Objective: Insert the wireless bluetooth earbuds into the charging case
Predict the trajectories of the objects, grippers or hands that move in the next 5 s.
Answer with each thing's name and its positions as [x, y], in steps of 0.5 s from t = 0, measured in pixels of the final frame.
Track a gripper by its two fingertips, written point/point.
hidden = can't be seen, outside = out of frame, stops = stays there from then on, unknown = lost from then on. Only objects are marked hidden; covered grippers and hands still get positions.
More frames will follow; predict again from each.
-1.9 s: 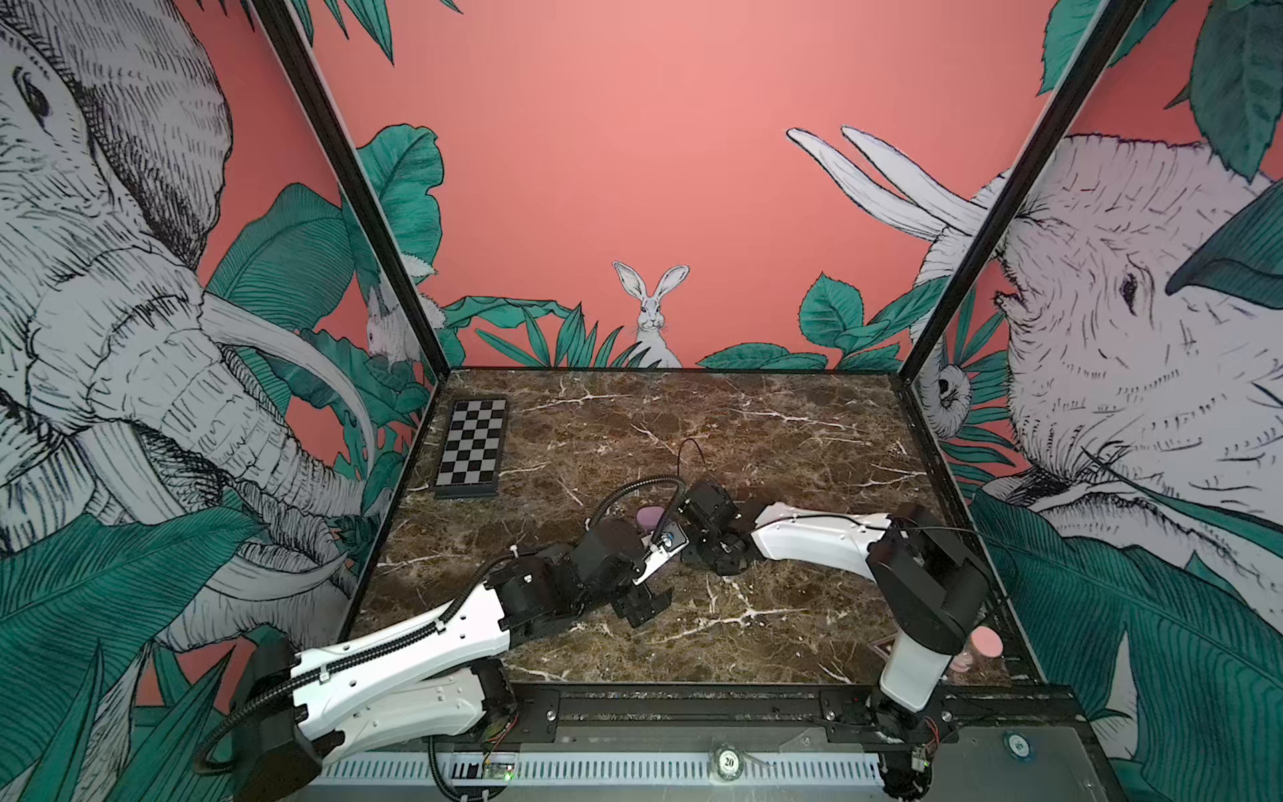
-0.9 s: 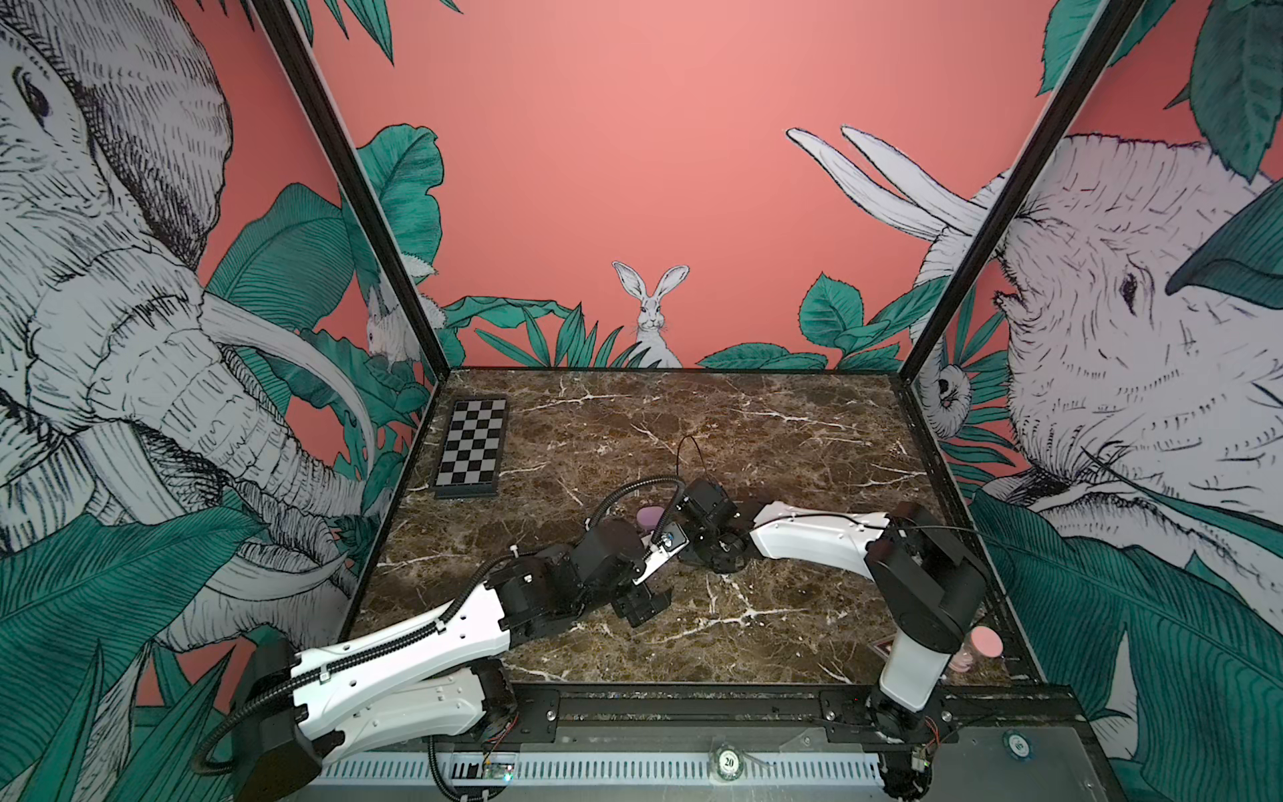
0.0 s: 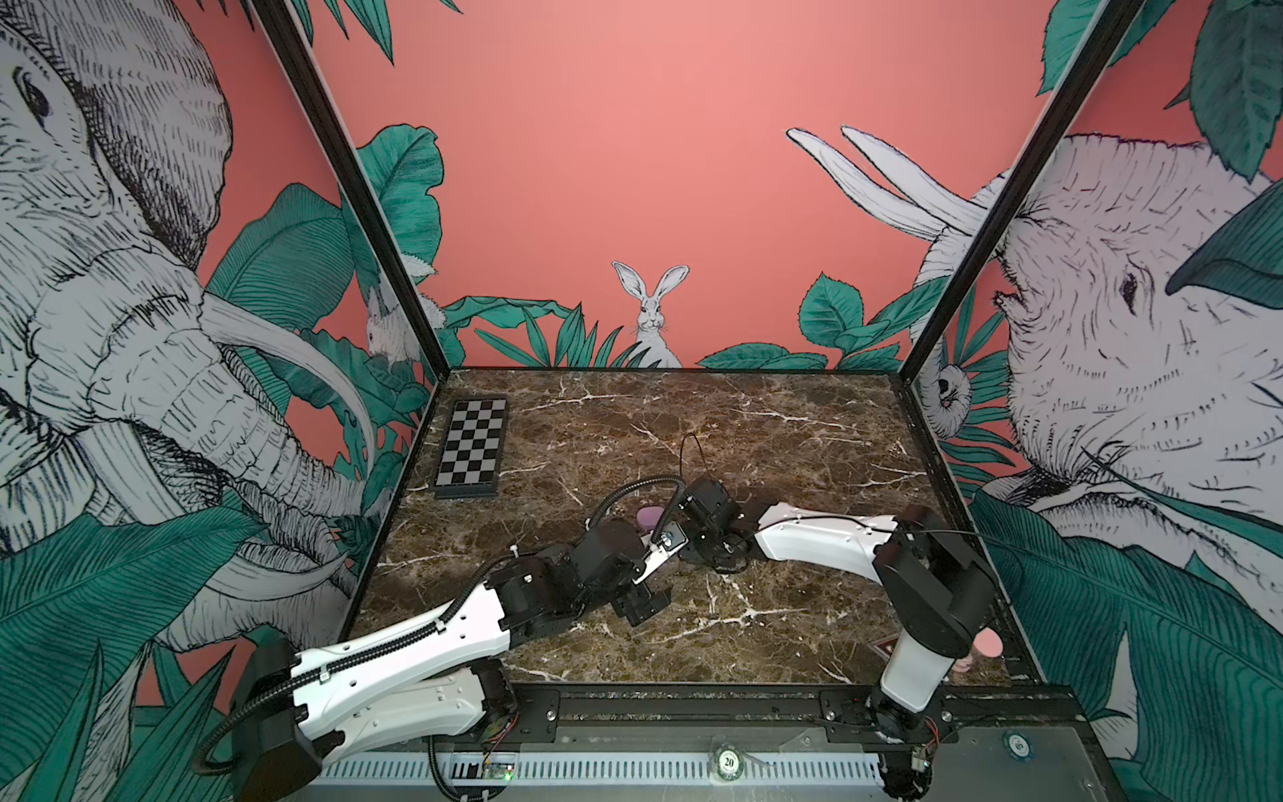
robot's left gripper: [639, 531]/[669, 583] [641, 534]/[670, 585] [644, 537]/[671, 589] [642, 534]/[670, 586] [632, 524]/[664, 575] [621, 514]/[658, 562] [615, 510]/[654, 556] [621, 514]/[658, 561] stops
robot's right gripper: [685, 552]/[692, 554] [685, 548]/[691, 550] [689, 543]/[695, 545] [693, 540]/[699, 541] [701, 528]/[707, 529] [701, 521]/[707, 522] stops

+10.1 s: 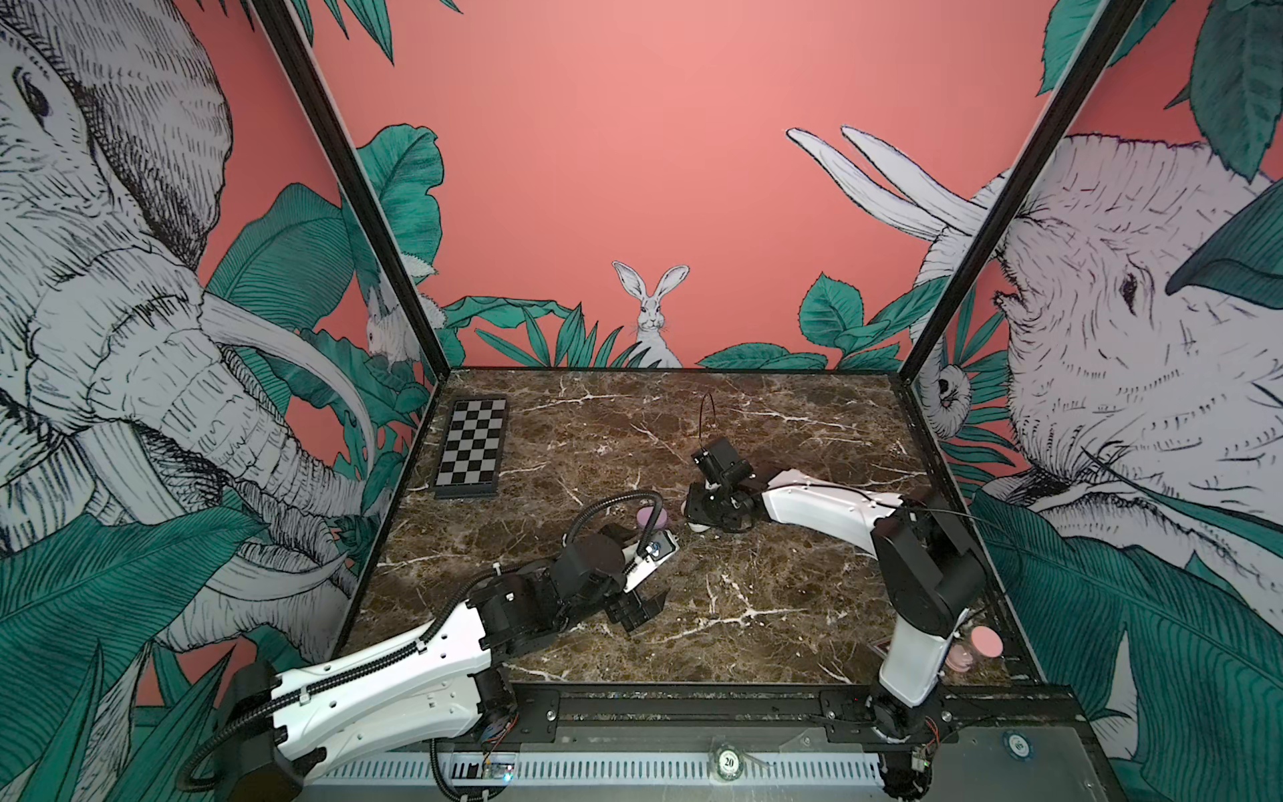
robot's right gripper: [685, 512]/[702, 517] [683, 507]/[701, 512] [687, 523]/[712, 530] [657, 475]/[699, 484] [651, 481]/[693, 489] [650, 488]/[693, 495] [651, 490]/[694, 498] stops

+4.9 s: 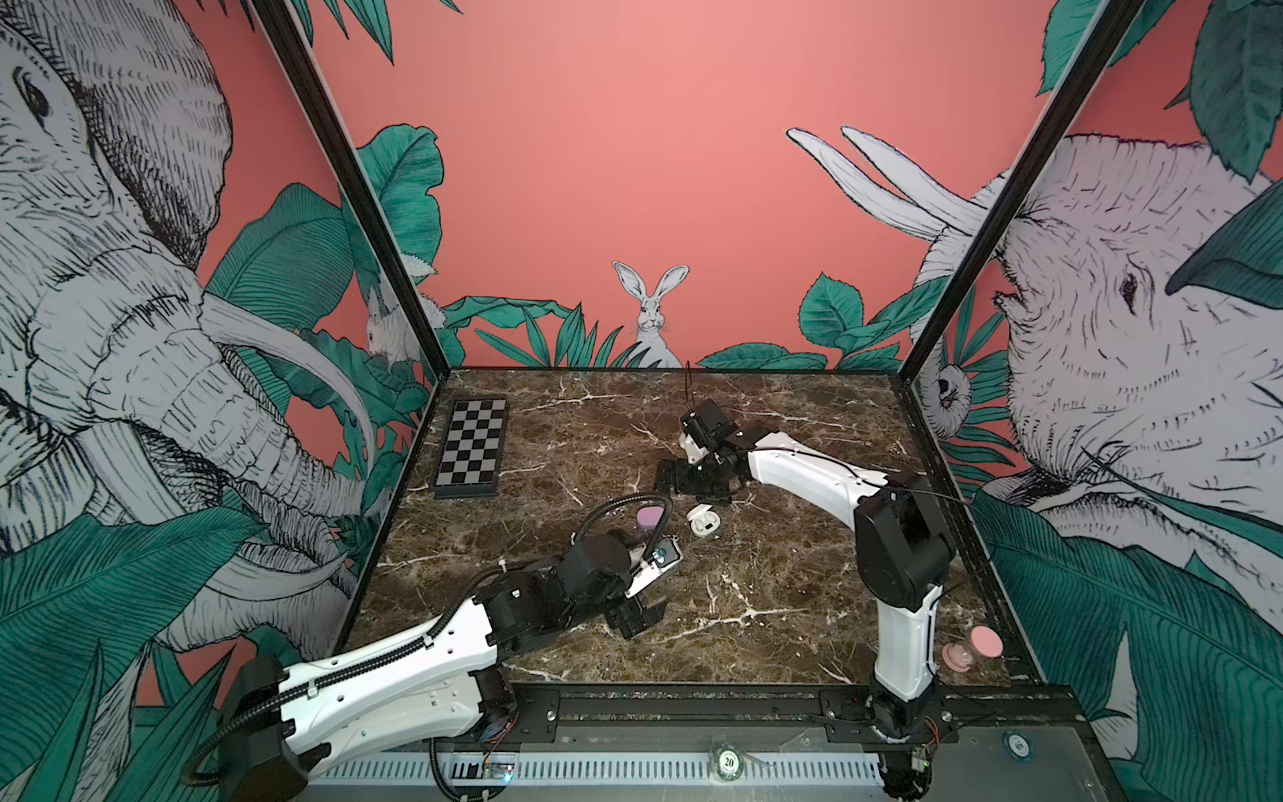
robot's left gripper: [641, 542]/[666, 596] [641, 542]/[666, 596] [641, 542]/[666, 596] [640, 542]/[666, 596] [641, 542]/[666, 596] [641, 542]/[666, 596] [632, 530]/[662, 582] [536, 487]/[591, 503] [451, 484]/[504, 473] [484, 475]/[532, 476] [491, 467]/[539, 470]
robot's right gripper: [653, 494]/[696, 502] [659, 505]/[702, 512] [672, 530]/[714, 541] [665, 532]/[706, 545] [657, 526]/[696, 540] [651, 523]/[690, 538] [675, 493]/[714, 502] [783, 469]/[834, 473] [840, 489]/[892, 496] [830, 478]/[879, 482] [829, 478]/[878, 482]

